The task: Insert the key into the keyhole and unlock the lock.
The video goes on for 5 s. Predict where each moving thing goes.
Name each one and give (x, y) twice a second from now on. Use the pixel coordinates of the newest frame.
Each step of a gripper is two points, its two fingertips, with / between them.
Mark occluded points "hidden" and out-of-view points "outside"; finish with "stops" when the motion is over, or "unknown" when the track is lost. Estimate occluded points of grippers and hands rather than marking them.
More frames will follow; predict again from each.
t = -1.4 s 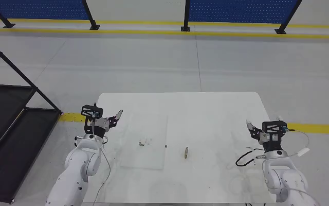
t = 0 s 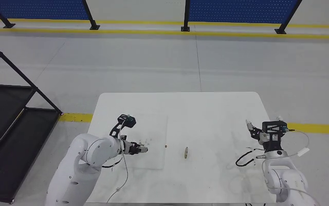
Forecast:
small metal key: (141, 144) (141, 144) (141, 144) (141, 144) (141, 144) (142, 144) (143, 143) (149, 137) (145, 136) (130, 127) (129, 125)
robot's left gripper: (124, 141)/(149, 150) (125, 142)/(150, 147) (131, 144)/(148, 146) (136, 144)/(144, 145) (139, 144)/(142, 144) (141, 144)/(143, 144) (139, 142)/(139, 142) (149, 136)/(149, 136) (144, 136)/(144, 136) (128, 127)/(128, 127) (127, 125)/(127, 125)

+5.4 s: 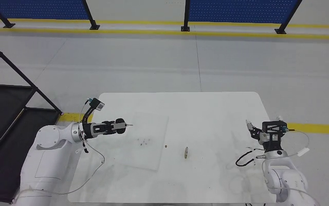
robot's right gripper: (244, 121)/(280, 119) (213, 128)/(245, 113) (191, 140)/(219, 123) (187, 140)/(218, 131) (188, 139)/(218, 131) (178, 147)/(205, 139) (177, 151)/(204, 144) (176, 154)/(197, 148) (180, 153)/(190, 150) (182, 154)/(191, 151) (186, 154)/(187, 154)

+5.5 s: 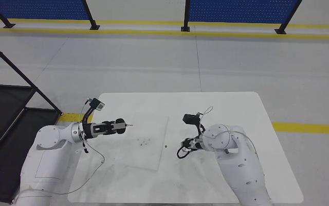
small metal key: (129, 125) (129, 125) (129, 125) (135, 125) (148, 124) (156, 124) (159, 125) (160, 125) (160, 125) (160, 125) (153, 126)
brass padlock: (185, 145) (181, 132) (181, 125) (180, 124) (177, 123) (173, 125) (170, 126) stops
robot's left gripper: (127, 125)/(127, 125) (127, 125)/(127, 125) (127, 125)/(127, 125) (129, 124)/(128, 124) (149, 125)/(149, 125) (155, 124)/(154, 124) (157, 124)/(157, 124) (158, 124)/(158, 124) (158, 124)/(158, 124) (159, 125)/(159, 125) (152, 124)/(152, 124)
robot's right gripper: (182, 147)/(183, 147) (175, 129)/(175, 130) (177, 123)/(177, 123) (177, 122)/(177, 122) (173, 121)/(173, 122) (168, 122)/(168, 122) (166, 123)/(166, 123) stops

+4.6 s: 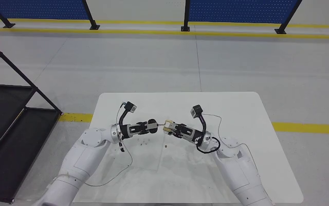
small metal key: (160, 125) (152, 126) (147, 121) (144, 113) (143, 114) (144, 121) (145, 122) (149, 128) (151, 127) stops
brass padlock: (169, 127) (171, 127) (171, 127) (171, 127) (171, 127) (171, 127) (171, 127) (170, 127) (163, 126) stops
robot's left gripper: (158, 125)/(158, 124) (150, 126)/(150, 126) (145, 121)/(145, 121) (143, 113)/(143, 113) (142, 114)/(143, 115) (143, 122)/(143, 122) (143, 122)/(143, 122) (147, 129)/(147, 129) (149, 129)/(149, 129) stops
robot's right gripper: (165, 125)/(164, 125) (167, 125)/(167, 125) (167, 125)/(167, 125) (167, 125)/(167, 125) (167, 125)/(167, 125) (167, 125)/(167, 125) (167, 125)/(167, 125) (166, 126)/(166, 126) (159, 126)/(160, 126) stops

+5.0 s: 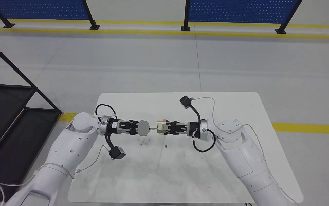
robot's left gripper: (150, 130)/(150, 130) (151, 130)/(151, 130) (151, 130)/(151, 130) (152, 130)/(152, 130) (153, 130)/(153, 130) (153, 129)/(153, 129) (154, 129)/(154, 129) (154, 128)/(154, 129) (141, 121)/(148, 126) (135, 108)/(142, 126) (136, 93)/(142, 123)

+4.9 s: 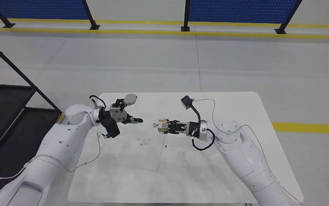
robot's left gripper: (135, 96)/(142, 123) (142, 97)/(144, 129) (142, 97)/(144, 128) (148, 102)/(151, 129) (151, 108)/(152, 123) (153, 113)/(149, 120) (154, 120)/(151, 123) (155, 123)/(151, 124) (156, 124)/(155, 124) stops

